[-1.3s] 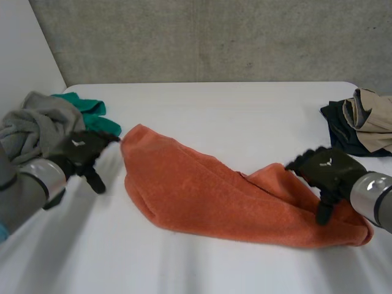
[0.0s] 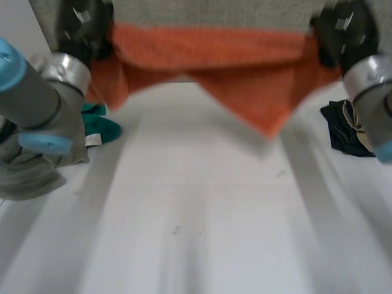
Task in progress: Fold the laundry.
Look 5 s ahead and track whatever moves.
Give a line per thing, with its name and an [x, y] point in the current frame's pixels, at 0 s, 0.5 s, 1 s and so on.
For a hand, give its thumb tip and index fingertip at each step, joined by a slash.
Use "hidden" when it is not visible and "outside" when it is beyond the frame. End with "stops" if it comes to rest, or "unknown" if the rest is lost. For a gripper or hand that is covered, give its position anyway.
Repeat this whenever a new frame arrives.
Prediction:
orange towel: [213, 66] [211, 112] [209, 157] [207, 127] [210, 63] [207, 156] [206, 158] [205, 159] [205, 159] [208, 157] [227, 136]
left robot hand: [105, 54]/[111, 29] [118, 95]/[129, 58] [130, 136]/[146, 87] [122, 89]/[131, 51] [105, 27]/[107, 5] [137, 200]/[150, 168] [114, 203]/[135, 168] [99, 204]/[126, 168] [115, 200]/[135, 171] [117, 197]/[136, 164] [113, 192]/[132, 153]
right robot hand: [325, 61]/[315, 33] [300, 68]/[284, 39] [275, 76]/[252, 44] [287, 62]/[272, 35] [306, 37]/[300, 15] [300, 173]/[280, 152] [303, 169]/[281, 142] [302, 168]/[281, 137] [290, 176]/[277, 146] [291, 134]/[284, 120] [293, 58]/[289, 48]

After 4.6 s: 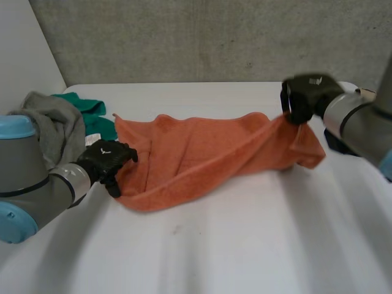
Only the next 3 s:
orange towel: [209, 156] [232, 131] [236, 126] [225, 155] [215, 149] [199, 58] [197, 146]
left robot hand: [116, 195]/[136, 160] [113, 191]/[131, 151] [119, 208]/[135, 167] [99, 176]/[112, 148] [83, 114]/[91, 95] [66, 49]/[68, 35] [95, 189]/[102, 170]
right robot hand: [293, 119]/[285, 111] [293, 43]/[290, 32] [271, 23]/[268, 12] [293, 87]/[287, 77] [316, 100]/[308, 85] outside [309, 167]/[299, 149]

